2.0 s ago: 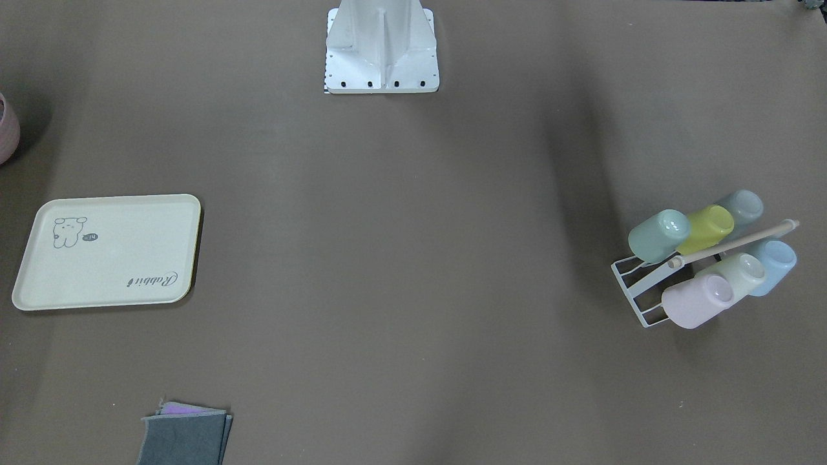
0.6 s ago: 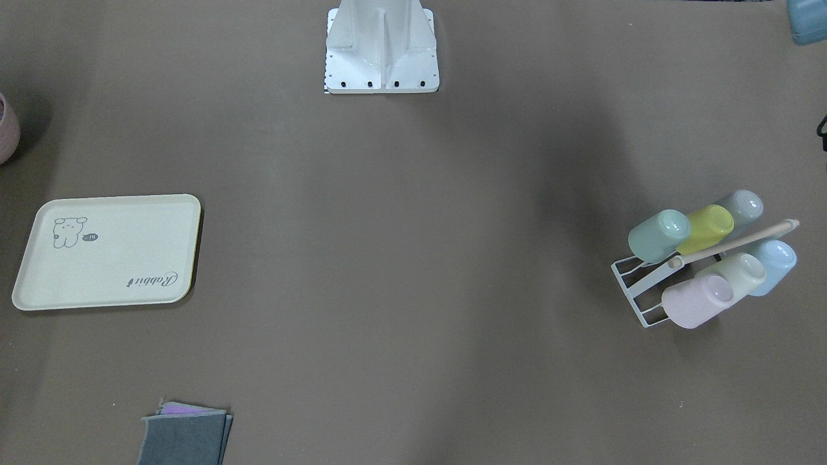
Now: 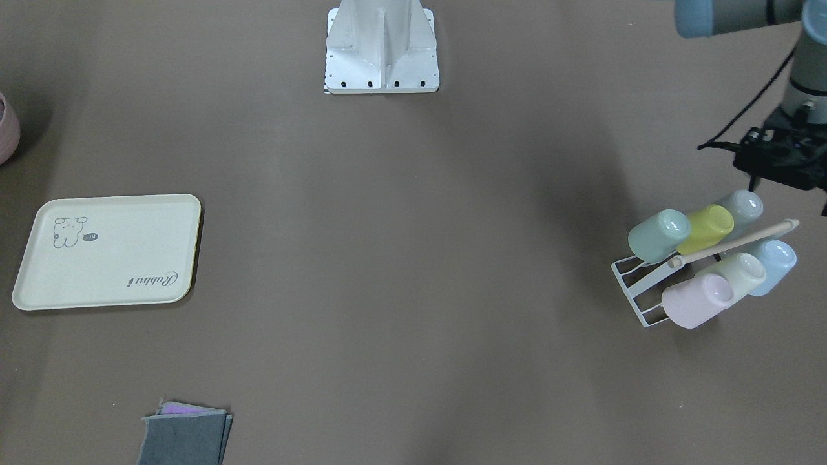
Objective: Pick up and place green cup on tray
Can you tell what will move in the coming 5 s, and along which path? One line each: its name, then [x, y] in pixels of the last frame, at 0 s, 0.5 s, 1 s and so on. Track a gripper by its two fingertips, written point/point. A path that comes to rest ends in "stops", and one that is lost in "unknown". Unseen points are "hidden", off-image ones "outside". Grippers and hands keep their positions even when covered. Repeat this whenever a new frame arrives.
robot's left gripper: [784, 207]/[724, 183] [680, 197]/[640, 169] [640, 187]/[618, 159] [638, 192]/[632, 166] [624, 214]/[625, 185] [628, 231]/[638, 200] [629, 242]/[643, 212] [633, 254]/[648, 225] [653, 257]/[666, 226] [654, 259]/[669, 228] [655, 265]/[674, 232]
robot's right gripper: outside outside outside outside [18, 224]/outside [40, 231]/outside [48, 235]/[2, 242] [47, 238]/[16, 243] [45, 240]/[22, 243] stops

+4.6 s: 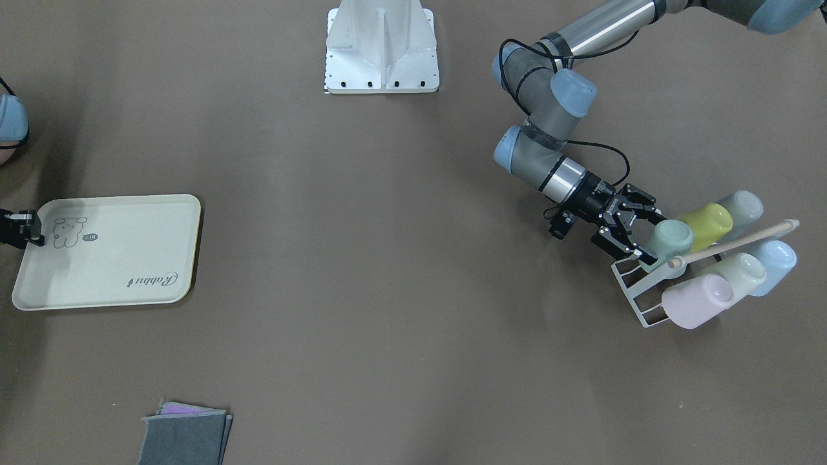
green cup: [667, 247] [667, 247] [668, 248] [668, 248] [667, 248] [666, 246] [665, 244] [671, 229] [678, 213] [664, 190] [614, 166]
white rabbit-print tray: [109, 252] [112, 248] [115, 245] [115, 255] [113, 271] [179, 284] [273, 296] [319, 277] [365, 258] [392, 247] [391, 248]
robot's left gripper: [655, 260]/[670, 229] [655, 265]/[675, 233] [656, 265]/[677, 233] [656, 266]/[678, 234] [656, 268]/[679, 236] [656, 269]/[680, 237] [664, 266]/[684, 235] [667, 261]/[683, 236] [672, 241]/[688, 216] [688, 203]/[697, 180] [625, 178]/[608, 170]
robot's right gripper: [43, 240]/[25, 243] [40, 240]/[29, 242] [38, 241]/[34, 241] [28, 242]/[25, 243] [19, 249]/[16, 249] [61, 276]/[59, 277] [180, 279]/[178, 280] [281, 263]/[278, 263] [309, 242]/[306, 242] stops

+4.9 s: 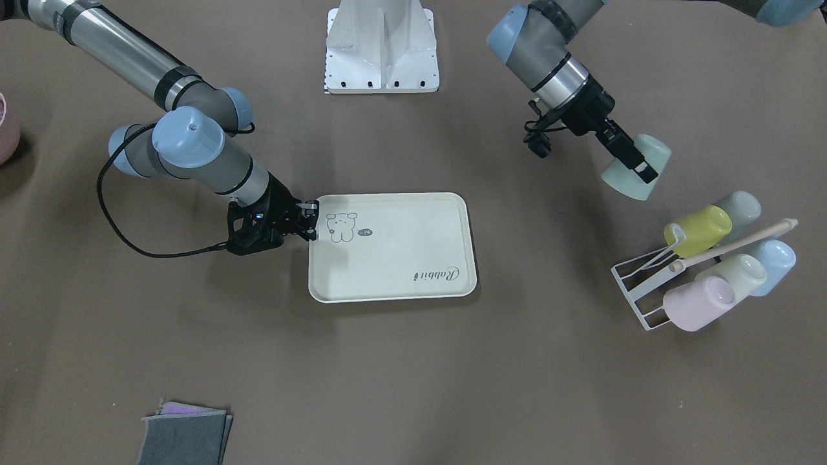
green cup: [636, 167] [559, 165] [482, 163] [413, 166] [395, 197] [377, 228] [385, 251] [390, 254] [391, 249] [392, 240] [393, 231]
robot's left gripper: [652, 179]/[642, 167] [558, 185]/[531, 182] [494, 176]/[462, 172] [430, 175]/[397, 167] [386, 192]/[352, 180] [390, 235]/[354, 227] [403, 263]/[366, 260] [409, 263]/[373, 262] [407, 257]/[373, 256] [404, 248]/[369, 248] [411, 239]/[376, 242]
robot's right gripper: [315, 239]/[312, 240] [313, 243]/[310, 244] [324, 242]/[295, 248] [293, 257]/[249, 264] [221, 206]/[172, 213] [96, 174]/[36, 186] outside outside outside outside outside

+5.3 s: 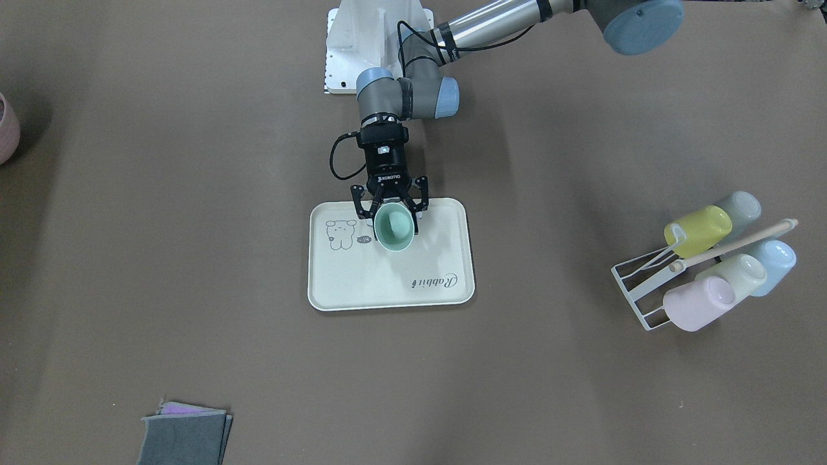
robot's left gripper: [415, 233]/[380, 238] [415, 232]/[381, 237] [419, 239]/[385, 245] [422, 244]/[388, 249] [422, 243]/[388, 249] [419, 239]/[386, 245] [420, 231]/[379, 237] [419, 223]/[374, 229] [431, 214]/[383, 219] [445, 208]/[390, 205] [500, 232]/[443, 214]

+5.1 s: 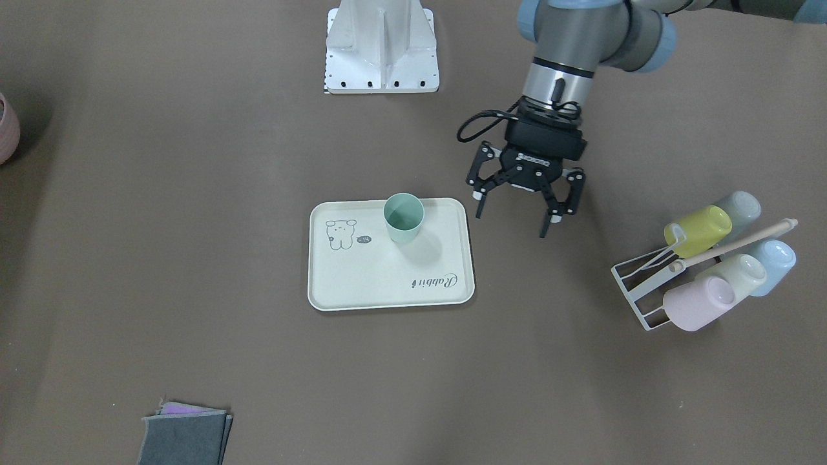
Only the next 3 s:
robot's left gripper: [535, 235]/[478, 217] [711, 228]/[649, 216] outside/[775, 177] outside/[816, 156] outside outside outside

